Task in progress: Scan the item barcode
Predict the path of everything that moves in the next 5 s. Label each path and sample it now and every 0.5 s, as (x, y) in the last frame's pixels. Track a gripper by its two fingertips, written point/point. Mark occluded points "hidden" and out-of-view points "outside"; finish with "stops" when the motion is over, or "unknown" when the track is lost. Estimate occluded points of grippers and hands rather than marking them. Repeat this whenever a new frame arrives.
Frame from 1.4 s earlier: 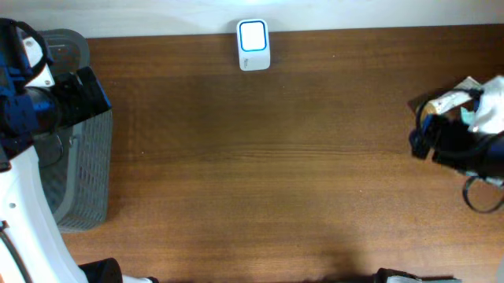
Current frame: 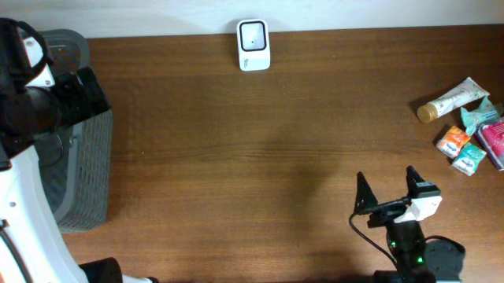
robot's left gripper: (47, 116)/(100, 92) (47, 116)/(100, 92) (47, 116)/(100, 92) (47, 116)/(100, 92) (47, 116)/(100, 92) (75, 97)/(139, 88) (138, 123)/(189, 138) (138, 153)/(184, 162) (131, 180)/(172, 179) (125, 181)/(168, 179) (125, 181)/(168, 179)
robot's right gripper: (361, 175)/(404, 169) (350, 172)/(389, 167) stops

